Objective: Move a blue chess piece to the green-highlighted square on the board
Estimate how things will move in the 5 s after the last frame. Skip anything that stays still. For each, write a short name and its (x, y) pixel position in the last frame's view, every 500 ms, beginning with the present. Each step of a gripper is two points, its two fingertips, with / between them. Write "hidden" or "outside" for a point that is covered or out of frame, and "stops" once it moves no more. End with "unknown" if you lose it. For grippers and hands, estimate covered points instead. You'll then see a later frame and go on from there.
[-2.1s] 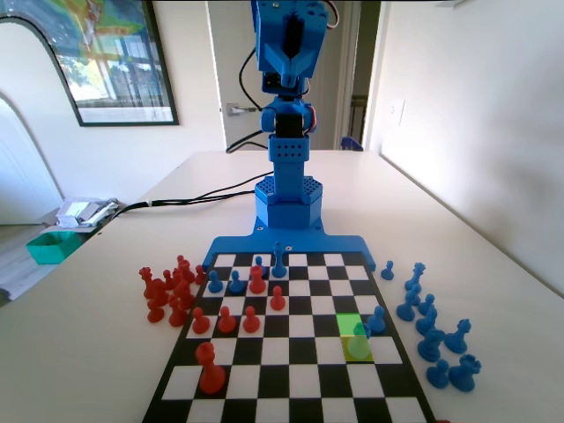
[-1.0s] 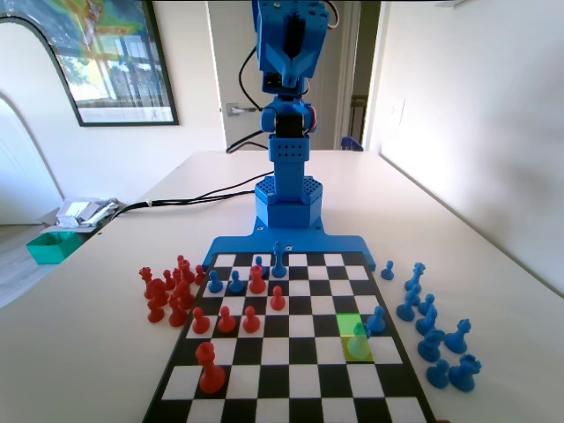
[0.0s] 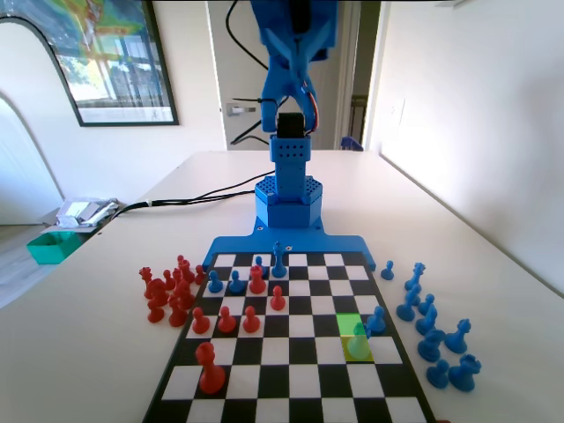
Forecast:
blue chess rook: (359, 341) (359, 341) (359, 341) (359, 341) (359, 341) (359, 341) (358, 341) (357, 340) (358, 331) (359, 316) (352, 310)
gripper: (292, 113)/(292, 113) (305, 188)/(305, 188) (306, 293)/(314, 297) (328, 330)/(346, 339) (345, 348)/(369, 359) (347, 347)/(368, 357) (344, 353)/(364, 363) (346, 354)/(352, 358) (345, 354)/(351, 357) (346, 329)/(352, 331) (343, 328)/(348, 330)

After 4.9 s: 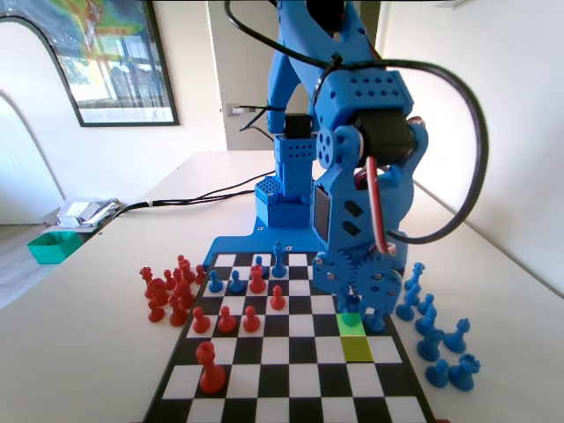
gripper: (342, 325)/(347, 327) (343, 329)/(348, 331) (345, 334)/(351, 336) (343, 332)/(348, 334) (344, 336)/(366, 344) (356, 328)/(359, 330) (335, 214)/(335, 214) (294, 150)/(294, 150) (291, 139)/(291, 139) (284, 109)/(284, 109) (281, 108)/(281, 108)

